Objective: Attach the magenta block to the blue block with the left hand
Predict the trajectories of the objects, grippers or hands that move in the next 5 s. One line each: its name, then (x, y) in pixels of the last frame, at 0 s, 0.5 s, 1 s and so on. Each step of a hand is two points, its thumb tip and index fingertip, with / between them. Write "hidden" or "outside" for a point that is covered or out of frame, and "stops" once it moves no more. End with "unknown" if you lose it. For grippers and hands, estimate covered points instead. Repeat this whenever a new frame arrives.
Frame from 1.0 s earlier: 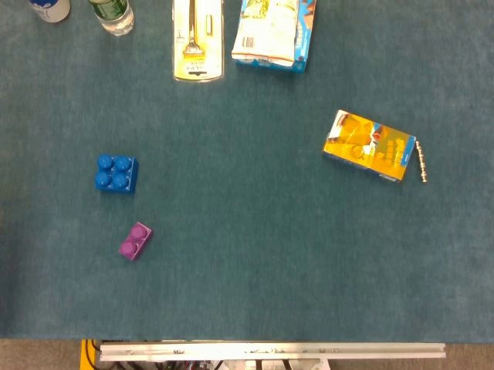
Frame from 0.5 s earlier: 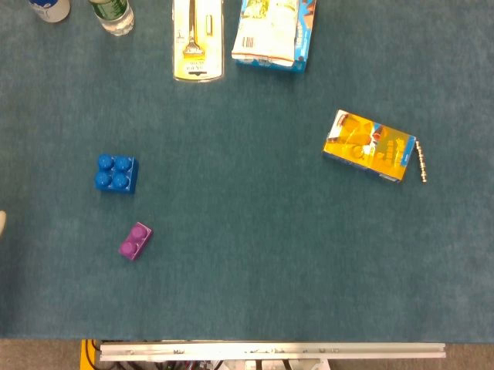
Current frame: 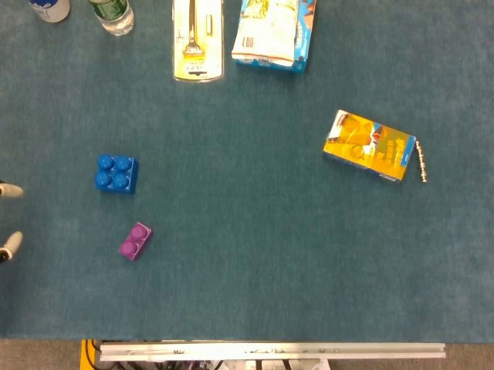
magenta block: (136, 241) (136, 241) (136, 241) (136, 241) (136, 241) (136, 242) (135, 243) (130, 235) (114, 213) (108, 190) (104, 176)
left robot hand: (19, 234)/(22, 193) (50, 251)/(62, 213) (85, 259)/(106, 217) (108, 261)/(132, 219) (116, 262)/(142, 218) (123, 259)/(146, 222) (124, 258)/(145, 224) (119, 251)/(140, 216) (105, 230)/(121, 192) (101, 208)/(112, 169) (99, 193)/(106, 154)

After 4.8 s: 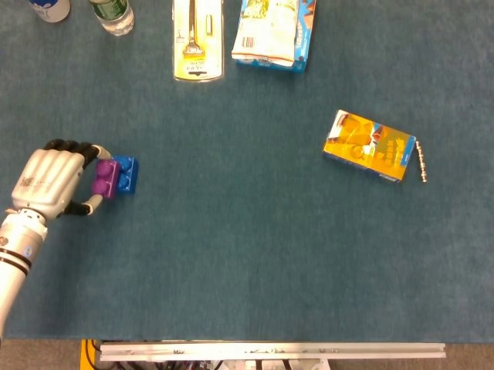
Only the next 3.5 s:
magenta block: (106, 179) (102, 171) stops
left robot hand: (100, 197)/(109, 156) (97, 188)/(103, 150) (97, 186)/(102, 149) (97, 187)/(101, 149) (99, 188)/(103, 151) (103, 187)/(105, 137) (89, 182)/(87, 120) (66, 177)/(59, 117)

